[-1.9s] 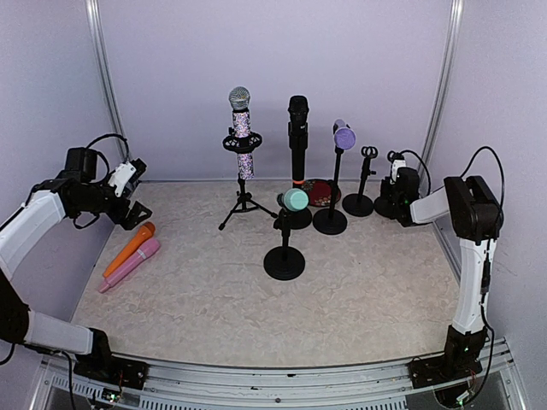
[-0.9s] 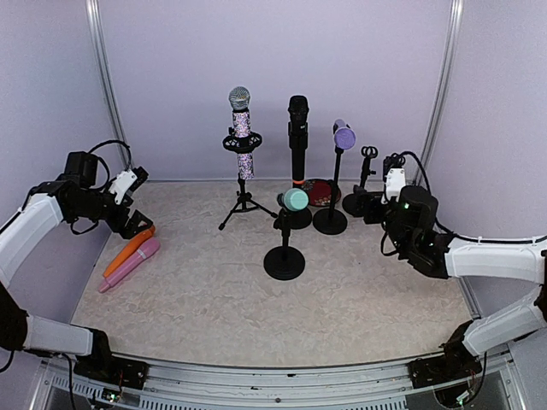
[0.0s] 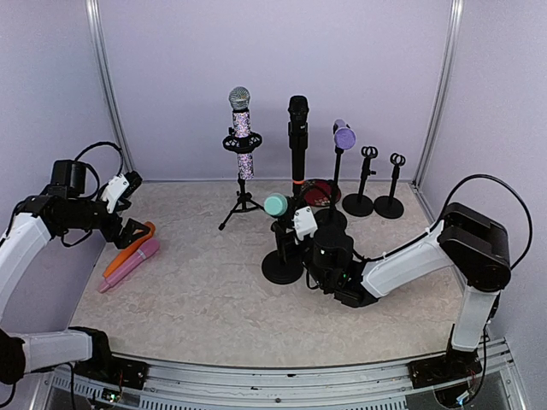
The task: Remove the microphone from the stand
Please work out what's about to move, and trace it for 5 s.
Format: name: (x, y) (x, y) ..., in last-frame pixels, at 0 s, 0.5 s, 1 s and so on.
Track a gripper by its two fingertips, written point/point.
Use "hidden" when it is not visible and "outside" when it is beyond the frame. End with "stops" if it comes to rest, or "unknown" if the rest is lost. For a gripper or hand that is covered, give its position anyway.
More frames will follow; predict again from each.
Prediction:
mint green microphone: (279, 204) (261, 206) (225, 214) (208, 225) (207, 225) (216, 226) (223, 226) (225, 225) (226, 223) (227, 221) (230, 220)
short black microphone stand: (282, 248) (268, 250) (241, 258) (226, 269) (226, 271) (226, 271) (226, 271) (226, 271) (225, 270) (227, 268) (229, 264)
robot's left gripper: (131, 205)/(149, 230) (140, 208)/(156, 235) (143, 211)/(159, 238) (158, 206)/(171, 233) (180, 209)/(191, 231) (182, 205)/(193, 227) (187, 233)/(198, 249) (197, 240)/(206, 252) (209, 244)/(218, 253) (220, 246)/(224, 250) (224, 242)/(228, 246)
robot's right gripper: (274, 225)/(298, 216) (275, 224)/(280, 222) (232, 236)/(236, 232) (222, 270)/(235, 241) (201, 249)/(234, 212) (196, 227)/(222, 204) (206, 229)/(232, 206) (206, 226)/(228, 207) (207, 223)/(222, 211) (208, 223)/(224, 211) (217, 226)/(234, 214)

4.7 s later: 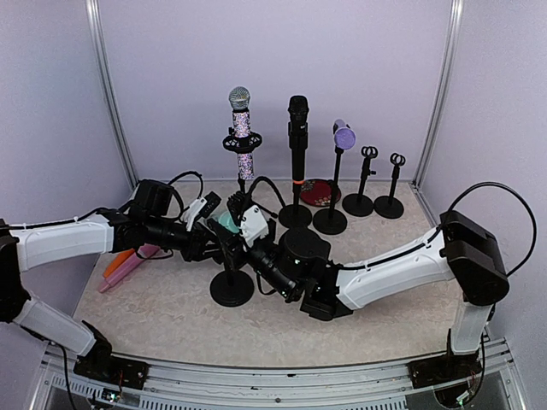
mint green microphone: (227, 221) (233, 219) (239, 216) (238, 216) (198, 233) (178, 245) (162, 259) (141, 277) stops
short black microphone stand: (228, 267) (229, 261) (231, 255) (232, 249) stops
robot's left gripper: (222, 244)/(226, 248) (226, 239)/(229, 244) (216, 226)/(221, 229) (184, 211)/(198, 230) (164, 219)/(166, 250) (173, 240)/(172, 257) (159, 261)/(161, 270) (135, 276)/(140, 284) (130, 264)/(142, 283) (132, 244)/(145, 265) (135, 235)/(148, 256)
robot's right gripper: (210, 222)/(227, 210) (227, 234)/(243, 221) (233, 214)/(254, 199) (232, 219)/(251, 204) (188, 228)/(200, 214) (168, 242)/(177, 230) (202, 246)/(220, 229) (233, 234)/(251, 220) (221, 236)/(236, 223) (214, 229)/(223, 221) (223, 225)/(229, 220)

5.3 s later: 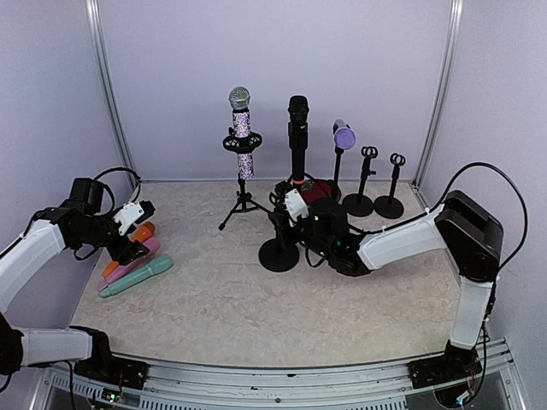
short black microphone stand: (279, 235) (344, 219) (375, 211) (380, 211) stops
tall black microphone stand: (332, 192) (333, 190) (333, 189) (333, 189) (333, 189) (333, 189) (333, 189) (333, 189) (333, 189) (334, 191) (330, 222)
robot's left gripper: (134, 230)/(147, 251) (134, 227)/(147, 248) (135, 226)/(147, 247) (135, 224)/(147, 245) (136, 224)/(148, 245) (135, 223)/(148, 245) (135, 223)/(148, 245) (132, 211)/(150, 236) (132, 207)/(150, 233) stops
robot's right gripper: (272, 214)/(278, 210) (346, 198)/(353, 195) (382, 187)/(389, 186) (377, 178)/(407, 176) (401, 147)/(421, 148) (400, 170)/(414, 170) (395, 167)/(418, 166) (350, 153)/(383, 140) (336, 141)/(363, 127) (343, 131)/(360, 122) (345, 133)/(362, 121)

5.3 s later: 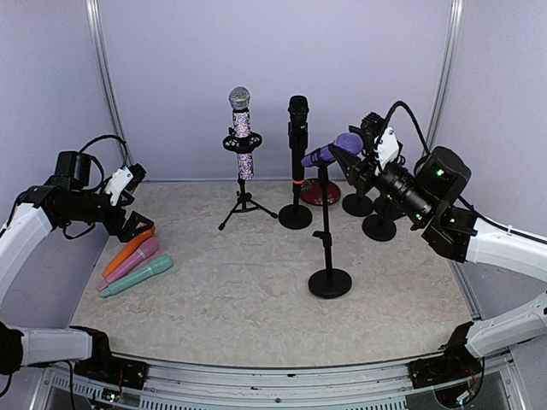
purple microphone: (333, 150) (238, 159) (202, 153) (193, 151) (194, 154) (205, 166) (211, 173) (212, 174) (213, 171) stops
tall black microphone stand: (327, 240) (255, 251) (222, 246) (212, 242) (210, 238) (211, 240) (213, 249) (212, 249) (213, 240) (214, 229) (213, 228)
robot's left gripper: (133, 201)/(152, 224) (136, 194)/(155, 214) (161, 197)/(176, 213) (176, 186)/(188, 197) (196, 191)/(200, 193) (196, 194)/(197, 195) (187, 188)/(200, 202) (189, 205)/(198, 219) (206, 199)/(211, 203) (209, 188)/(212, 192) (207, 189)/(211, 193)
robot's right gripper: (331, 145)/(347, 130) (235, 157)/(252, 137) (184, 150)/(202, 132) (178, 150)/(197, 133) (177, 153)/(196, 136) (199, 172)/(218, 154) (201, 179)/(222, 160) (200, 176)/(221, 158) (199, 175)/(221, 158) (203, 176)/(224, 159) (208, 176)/(228, 159)

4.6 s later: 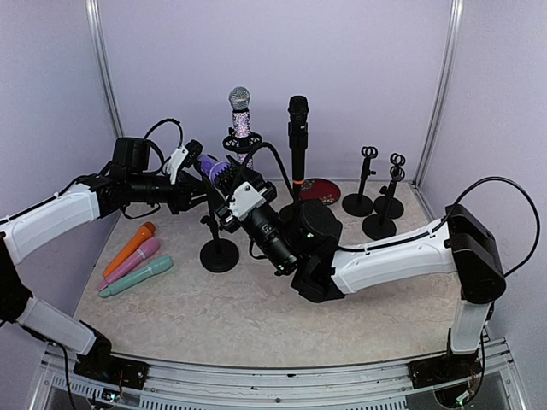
purple microphone: (216, 170) (214, 170) (213, 170) (212, 170) (208, 174) (198, 176) (193, 178) (198, 178) (208, 178) (216, 175) (230, 168)
tall black microphone stand: (214, 228) (213, 228) (212, 231) (213, 237) (217, 253) (217, 258) (217, 259) (219, 253) (222, 247) (226, 244) (229, 242)
robot's left gripper: (209, 189)/(212, 193) (204, 185)/(211, 195) (204, 185)/(212, 191) (204, 187)/(208, 189) (213, 202)/(214, 205) (212, 205)/(212, 209) (211, 209)/(211, 212) (215, 201)/(215, 205) (220, 196)/(221, 200) (224, 193)/(225, 197) (218, 180)/(221, 183)
robot's right gripper: (205, 178)/(225, 161) (207, 175)/(227, 158) (205, 172)/(225, 156) (200, 186)/(230, 160) (197, 205)/(226, 166) (185, 192)/(203, 164) (179, 181)/(190, 164) (189, 183)/(200, 166) (196, 180)/(207, 164) (199, 179)/(211, 162) (215, 138)/(240, 112)

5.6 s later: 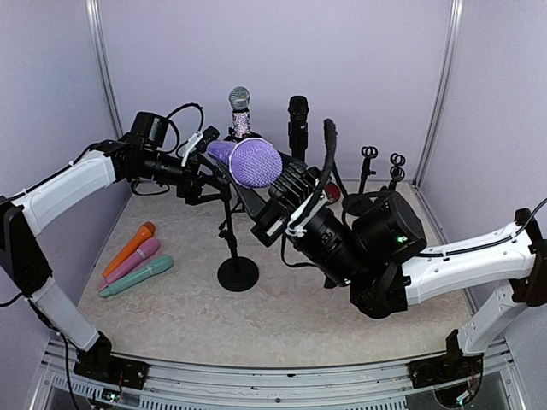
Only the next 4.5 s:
purple microphone: (245, 161) (218, 158) (181, 190) (177, 196) (152, 244) (143, 280) stops
robot's left gripper: (222, 176)/(228, 193) (184, 181)/(185, 217) (180, 202)/(176, 230) (177, 212)/(175, 225) (148, 245)/(151, 255) (133, 286)/(137, 296) (132, 275)/(141, 294) (163, 223)/(171, 243) (204, 220)/(208, 236) (222, 224)/(224, 233)
robot's right gripper: (222, 159)/(242, 139) (207, 153)/(224, 138) (166, 200)/(178, 186) (161, 200)/(177, 184) (205, 209)/(228, 185) (239, 218)/(266, 197) (255, 220)/(281, 202) (247, 249)/(268, 237) (229, 278)/(244, 270) (234, 281)/(242, 278)

